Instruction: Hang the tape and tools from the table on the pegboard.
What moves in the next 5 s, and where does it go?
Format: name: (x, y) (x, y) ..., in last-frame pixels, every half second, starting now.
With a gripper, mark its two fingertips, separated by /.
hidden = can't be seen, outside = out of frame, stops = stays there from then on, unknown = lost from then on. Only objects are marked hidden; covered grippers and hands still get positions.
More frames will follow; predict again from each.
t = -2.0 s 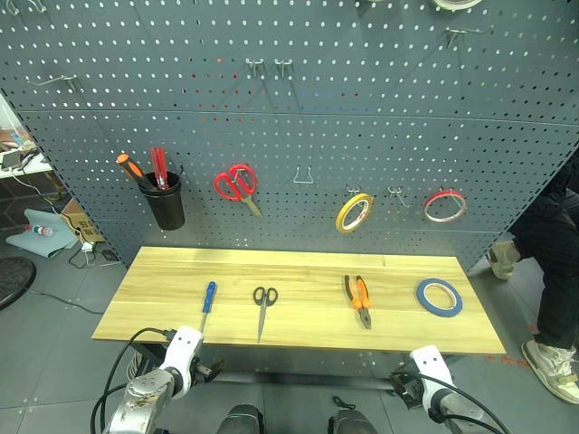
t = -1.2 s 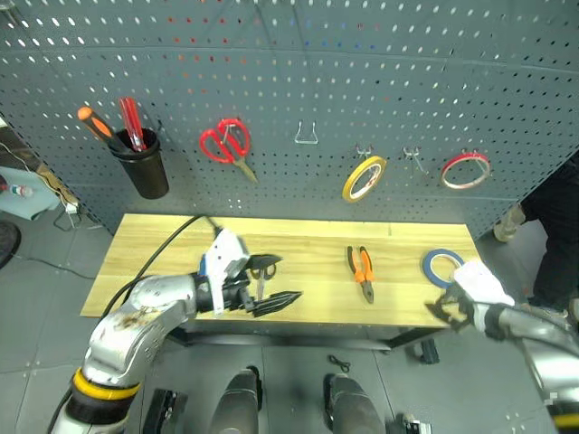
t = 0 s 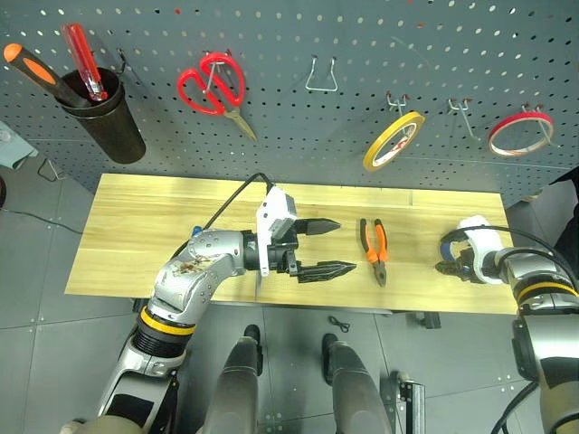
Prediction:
blue tape roll: (462, 250) (457, 257) (451, 187) (451, 145) (442, 151) (451, 154) (454, 156) (447, 156) (453, 156) (464, 159) (461, 158)
orange and black pliers: (375, 251) (377, 251) (372, 251) (371, 256) (373, 257) (374, 258) (375, 259) (362, 244) (319, 156) (328, 37) (336, 56)
blue screwdriver: (192, 257) (193, 257) (195, 261) (198, 263) (201, 261) (202, 259) (203, 259) stops
left gripper: (341, 225)/(356, 266) (340, 224)/(357, 263) (316, 200)/(332, 230) (309, 178)/(325, 204) (297, 196)/(312, 221) (273, 246)/(286, 273) (267, 264)/(280, 291) (262, 254)/(276, 279) (233, 198)/(246, 211) (221, 142)/(230, 142) (226, 151)/(238, 154)
right gripper: (447, 244)/(435, 267) (451, 255)/(443, 266) (441, 214)/(432, 220) (443, 178)/(419, 189) (432, 202)/(394, 217) (387, 224)/(365, 239) (370, 236)/(358, 252) (360, 236)/(349, 244) (312, 157)/(301, 161) (315, 26)/(299, 30) (346, 53)/(312, 70)

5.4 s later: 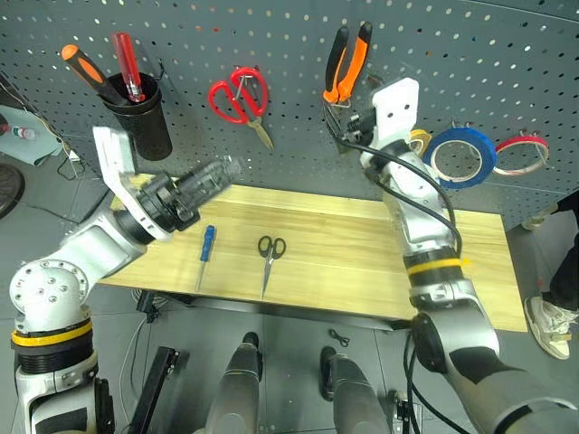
blue tape roll: (459, 157) (459, 158) (454, 157) (441, 152) (428, 146) (426, 146) hidden (433, 150) hidden (425, 146) (435, 146)
orange and black pliers: (343, 72) (344, 72) (343, 73) (325, 72) (308, 71) (306, 70) (317, 71) (318, 71) (314, 71) (309, 71) (319, 66)
black-handled scissors: (270, 260) (270, 260) (270, 261) (263, 261) (256, 262) (255, 212) (233, 129) (228, 118) (225, 122) (214, 121) (220, 112)
blue screwdriver: (205, 255) (206, 255) (206, 255) (197, 258) (189, 260) (188, 260) hidden hidden hidden hidden (194, 255)
left gripper: (231, 158)/(243, 164) (240, 235)/(263, 246) (239, 268)/(269, 280) (233, 267)/(264, 277) (226, 265)/(259, 273) (242, 221)/(254, 224) (227, 147)/(234, 149) (225, 135)/(231, 137) (219, 144)/(233, 148) (198, 169)/(239, 181) (173, 219)/(213, 226)
right gripper: (370, 75)/(323, 102) (344, 165)/(313, 195) (340, 225)/(322, 262) (359, 222)/(342, 258) (379, 219)/(362, 255) (352, 133)/(327, 181) (338, 64)/(305, 111) (336, 57)/(302, 104) (338, 79)/(308, 123) (335, 112)/(308, 156) (304, 186)/(284, 227)

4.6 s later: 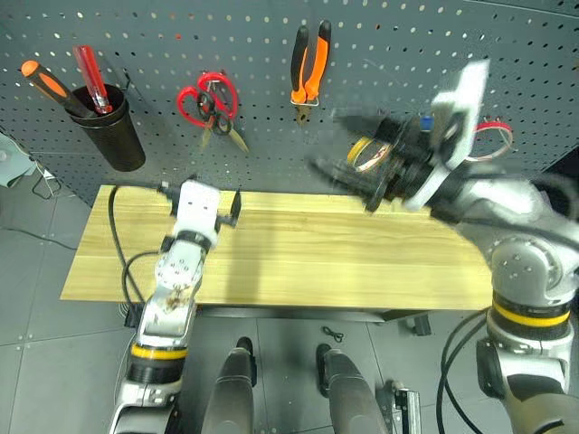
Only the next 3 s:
blue tape roll: (425, 146) (438, 146) (443, 142) (451, 143) hidden hidden hidden
orange and black pliers: (308, 71) (322, 65) (324, 58) (329, 58) (346, 66) (338, 65) (335, 65)
black-handled scissors: (212, 120) (222, 110) (220, 109) (229, 106) (245, 112) (241, 108) (237, 109)
blue screwdriver: hidden (194, 255) (193, 253) (191, 181) hidden (122, 38) (129, 93)
left gripper: (194, 175)/(240, 187) (168, 230)/(206, 235) (184, 249)/(197, 250) (188, 177)/(197, 178) (107, 7)/(118, 9) (119, 28)/(130, 27) (82, 16)/(141, 12)
right gripper: (334, 118)/(308, 163) (297, 203)/(278, 243) (301, 198)/(282, 237) (299, 128)/(275, 171) (300, 38)/(265, 68) (303, 44)/(269, 76) (307, 57)/(272, 90)

